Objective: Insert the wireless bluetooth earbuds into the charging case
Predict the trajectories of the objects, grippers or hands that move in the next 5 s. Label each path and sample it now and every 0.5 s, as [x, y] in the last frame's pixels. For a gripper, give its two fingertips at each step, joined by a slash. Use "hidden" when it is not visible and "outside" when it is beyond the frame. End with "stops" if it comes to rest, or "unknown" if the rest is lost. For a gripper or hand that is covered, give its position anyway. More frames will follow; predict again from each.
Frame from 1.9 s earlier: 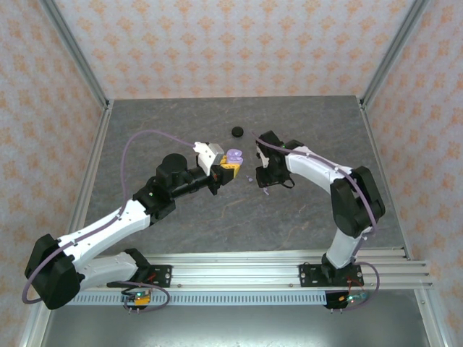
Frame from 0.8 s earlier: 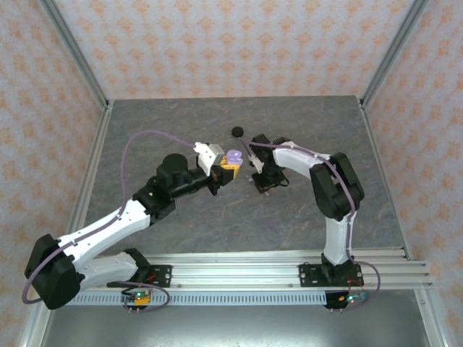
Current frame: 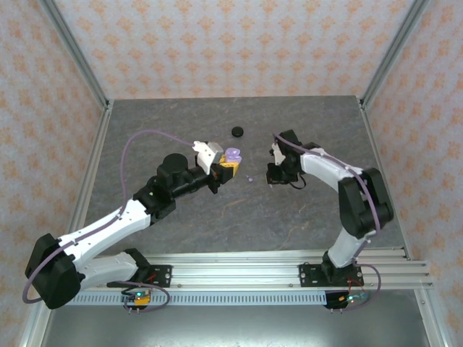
purple charging case: [233, 155] [234, 151] [237, 149] [241, 147] [242, 147] [242, 148] [242, 148] [242, 147] [240, 148] [232, 152] [225, 158]
purple earbud: [271, 184] [263, 155] [255, 151] [246, 147] [245, 147] [245, 148] [245, 149] [244, 149] [242, 150] [234, 154] [228, 159]
robot's left gripper: [233, 160]/[236, 163] [235, 156]/[238, 158] [239, 153]/[242, 156] [244, 152]/[246, 154] [246, 152]/[249, 155] [246, 153]/[249, 155] [246, 152]/[248, 155] [245, 152]/[248, 155] [244, 154]/[247, 156] [234, 157]/[237, 160] [225, 163]/[229, 166]
robot's right gripper: [270, 181]/[272, 181] [265, 152]/[267, 152] [253, 146]/[255, 146] [247, 142]/[249, 142] [246, 142]/[248, 142] [246, 143]/[248, 142] [247, 143]/[249, 142] [247, 145]/[250, 144] [250, 145]/[259, 144] [262, 152]/[274, 154] [254, 166]/[258, 166]

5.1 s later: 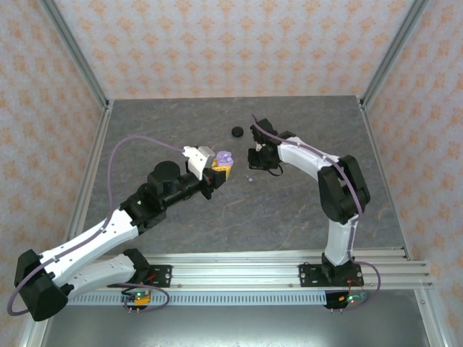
robot's right gripper: [253, 166]/[256, 166] [253, 170]/[254, 170] [250, 173]/[250, 173] [247, 178]/[247, 178] [250, 175]/[253, 175] [253, 188]/[254, 187] [253, 187]/[253, 187] [253, 180]/[253, 180] [253, 175]/[255, 175] [245, 170]/[253, 171] [244, 175]/[252, 175]

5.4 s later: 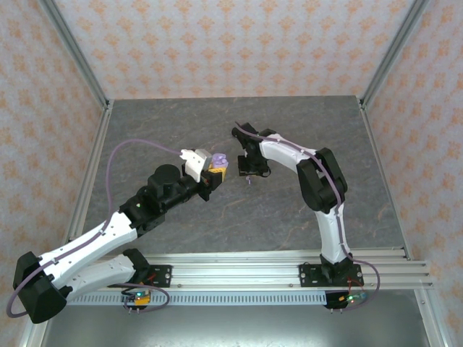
purple charging case: [219, 161] [219, 161] [219, 162] [218, 162] [219, 162] [223, 165] [226, 168] [234, 169] [234, 166] [236, 164] [236, 162]
purple earbud: [223, 162] [223, 162] [223, 162] [222, 162] [222, 163] [226, 166] [229, 168] [237, 170] [238, 167] stops
purple earbud: [248, 179] [249, 180] [249, 180] [249, 181] [249, 178] [248, 168] [247, 158] [238, 160] [235, 159] stops
robot's left gripper: [220, 166]/[223, 168] [220, 166]/[223, 168] [220, 166]/[223, 169] [220, 166]/[223, 169] [216, 166]/[219, 168] [217, 170]/[221, 172] [226, 173]/[229, 175] [234, 173]/[237, 176] [235, 171]/[238, 173] [236, 169]/[239, 171] [237, 167]/[240, 169]
robot's right gripper: [244, 175]/[252, 174] [245, 176]/[251, 176] [245, 177]/[252, 177] [247, 177]/[250, 177] [248, 178]/[252, 178] [248, 163]/[251, 164] [244, 150]/[248, 151] [235, 152]/[239, 152] stops

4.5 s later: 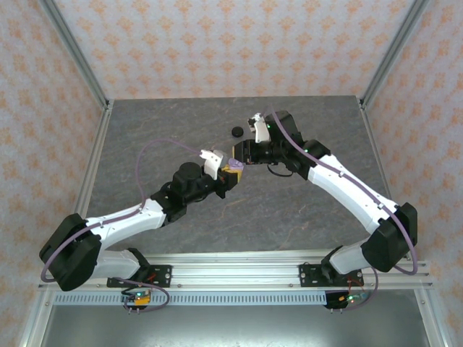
purple charging case: [236, 164] [236, 162] [236, 160] [235, 162] [224, 163] [215, 163] stops
purple earbud: [239, 165] [239, 164] hidden [237, 162] [227, 163] [217, 163] stops
purple earbud: [234, 159] [234, 160] [234, 160] hidden hidden hidden hidden [257, 186] stops
robot's left gripper: [236, 169]/[239, 171] [237, 167]/[240, 169] [237, 165]/[240, 167] [238, 165]/[241, 167] [222, 168]/[226, 170] [213, 167]/[216, 169] stops
robot's right gripper: [233, 153]/[237, 153] [233, 153]/[237, 153] [234, 154]/[237, 154] [237, 145]/[240, 145] [248, 154]/[253, 154] [253, 173]/[258, 173] [254, 181]/[259, 181] [252, 182]/[262, 180] [251, 179]/[261, 179] [254, 182]/[262, 182] [254, 182]/[261, 182]

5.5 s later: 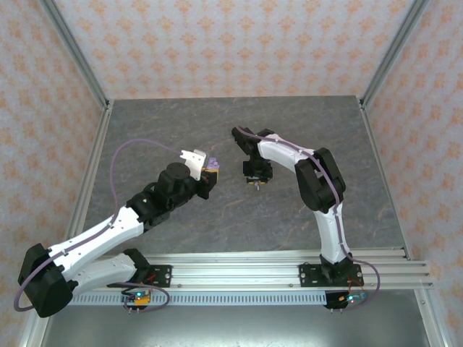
purple charging case: [212, 164] [212, 164] [214, 166] [220, 169] [226, 172] [230, 171] [233, 165] [234, 162] stops
purple earbud: [215, 164] [215, 164] [217, 166] [223, 169] [228, 172] [233, 171] [236, 166] hidden hidden hidden hidden
purple earbud: [257, 186] [257, 186] [257, 186] [252, 174] [247, 162] [239, 157] [234, 158] stops
robot's left gripper: [212, 169]/[215, 171] [212, 169]/[215, 171] [213, 170]/[216, 172] [218, 177]/[221, 178] [225, 181]/[228, 182] [231, 175]/[234, 177] [235, 168]/[238, 170] stops
robot's right gripper: [254, 182]/[260, 182] [254, 184]/[260, 184] [255, 184]/[259, 184] [257, 176]/[261, 177] [250, 153]/[253, 154] [237, 151]/[240, 151] [233, 151]/[236, 151] stops

